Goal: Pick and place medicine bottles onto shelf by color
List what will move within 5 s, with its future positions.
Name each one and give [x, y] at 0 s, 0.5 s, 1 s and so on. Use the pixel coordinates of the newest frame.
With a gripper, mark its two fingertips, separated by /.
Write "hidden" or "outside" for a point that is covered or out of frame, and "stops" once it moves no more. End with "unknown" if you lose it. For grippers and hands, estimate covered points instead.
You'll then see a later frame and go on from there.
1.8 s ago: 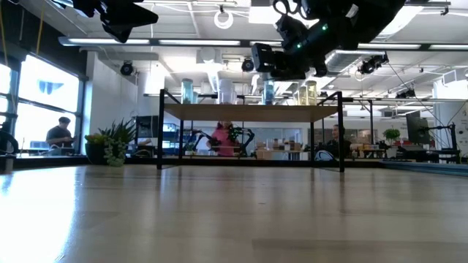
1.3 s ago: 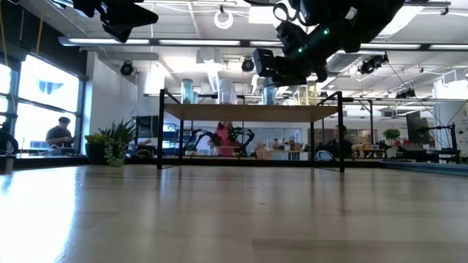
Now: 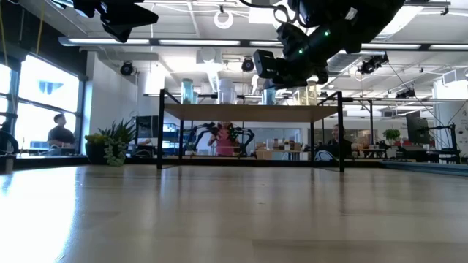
robot's left gripper: [158, 18]/outside [158, 18]/outside [158, 18]/outside [158, 18]/outside [159, 10]/outside outside [100, 18]/outside [97, 36]/[70, 14] [96, 39]/[69, 15] [97, 39]/[70, 16] [98, 40]/[71, 21]
robot's right gripper: [264, 87]/[273, 88] [262, 86]/[275, 88] [256, 72]/[271, 74] [246, 27]/[260, 30] outside/[283, 1] [304, 29]/[315, 36] [319, 45]/[330, 49] [345, 46]/[356, 50] [336, 34]/[340, 47] outside outside/[366, 16]

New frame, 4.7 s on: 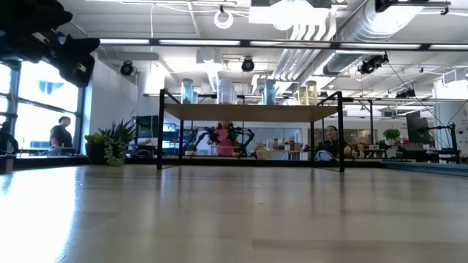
robot's left gripper: [97, 41]/[70, 18] [98, 40]/[71, 21] [106, 45]/[84, 28] [106, 45]/[84, 31] [107, 31]/[85, 17] stops
robot's right gripper: outside [388, 14]/[368, 33] [390, 39]/[370, 57] [372, 68]/[363, 81] [373, 74]/[363, 86] stops

